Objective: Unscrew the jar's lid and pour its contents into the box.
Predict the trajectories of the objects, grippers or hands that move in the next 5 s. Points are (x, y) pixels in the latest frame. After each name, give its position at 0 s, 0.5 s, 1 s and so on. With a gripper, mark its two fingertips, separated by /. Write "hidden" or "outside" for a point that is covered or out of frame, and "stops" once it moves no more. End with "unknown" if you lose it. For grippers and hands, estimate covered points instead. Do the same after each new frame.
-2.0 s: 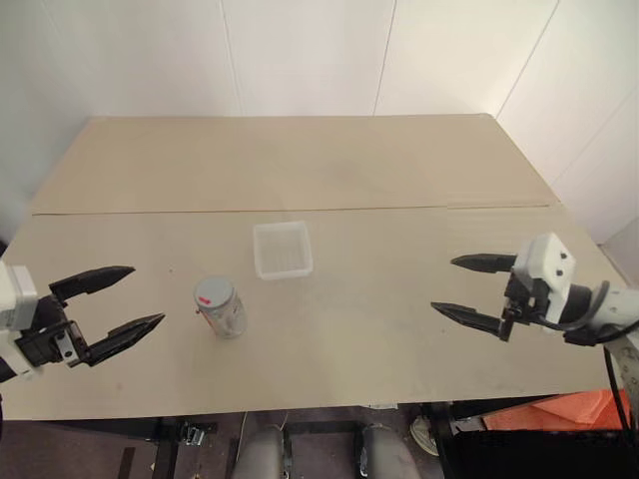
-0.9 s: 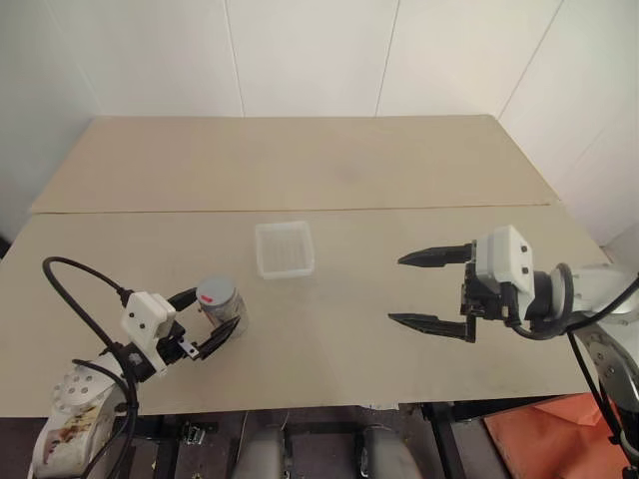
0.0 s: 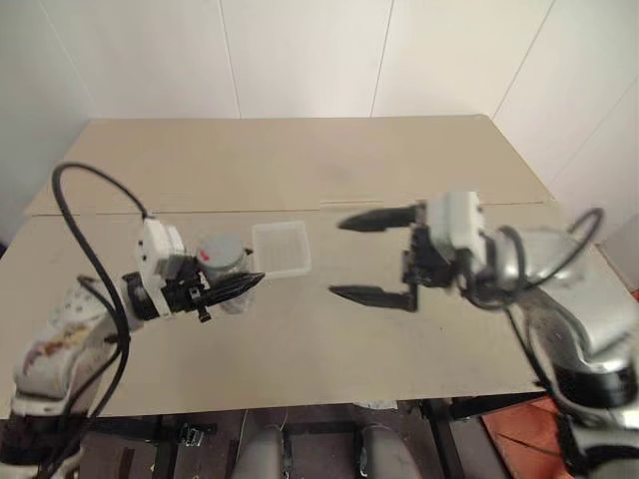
clear plastic jar: (229, 278) (266, 259) (270, 254) (270, 259) (264, 258) (262, 247) (261, 242) (261, 242) (261, 242) (262, 242) (252, 242)
gray lid with red mark: (221, 253) (261, 231) (265, 229) (265, 234) (259, 233) (256, 221) (256, 215) (256, 215) (256, 215) (258, 214) (246, 217)
left gripper: (253, 250)/(266, 274) (295, 242)/(300, 264) (301, 237)/(305, 261) (302, 243)/(305, 273) (298, 240)/(301, 275) (297, 229)/(298, 259) (296, 223)/(296, 250) (296, 223)/(296, 250) (296, 223)/(296, 250) (297, 223)/(297, 250) (286, 225)/(287, 250)
right gripper: (337, 226)/(329, 288) (272, 193)/(251, 242) (265, 202)/(243, 243) (249, 212)/(253, 256) (242, 204)/(261, 255) (260, 188)/(252, 238) (264, 185)/(241, 232) (264, 183)/(240, 232) (264, 181)/(240, 232) (258, 182)/(234, 230) (330, 168)/(303, 205)

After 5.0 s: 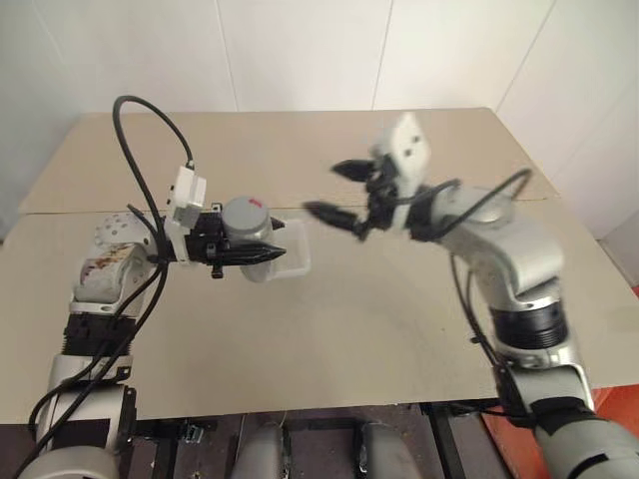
clear plastic jar: (252, 242) (261, 242) (270, 241) (266, 238) (264, 242) (264, 242) (254, 233) (245, 224) (232, 209) (267, 190) (274, 179)
gray lid with red mark: (246, 217) (256, 217) (265, 214) (261, 212) (259, 216) (259, 216) (320, 232) (386, 249) (383, 278) stops
left gripper: (286, 225)/(287, 250) (296, 223)/(297, 250) (304, 224)/(303, 250) (301, 221)/(300, 249) (299, 224)/(299, 250) (299, 224)/(299, 250) (284, 213)/(289, 238) (268, 203)/(279, 225) (246, 186)/(260, 214) (285, 186)/(296, 191) (292, 174)/(304, 176)
right gripper: (330, 168)/(303, 205) (299, 185)/(274, 234) (257, 179)/(227, 229) (282, 185)/(257, 234) (310, 195)/(288, 243) (267, 186)/(240, 235) (321, 212)/(300, 243) (382, 238)/(366, 251) (386, 241)/(359, 263) (359, 214)/(339, 250) (355, 211)/(335, 250)

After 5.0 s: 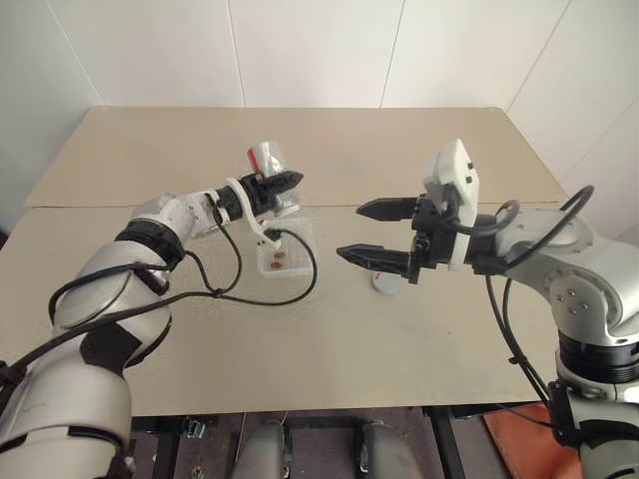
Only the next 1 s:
clear plastic jar: (274, 179) (209, 199) (223, 251)
left gripper: (292, 174)/(304, 176) (210, 182)/(235, 192) (225, 236)/(253, 246)

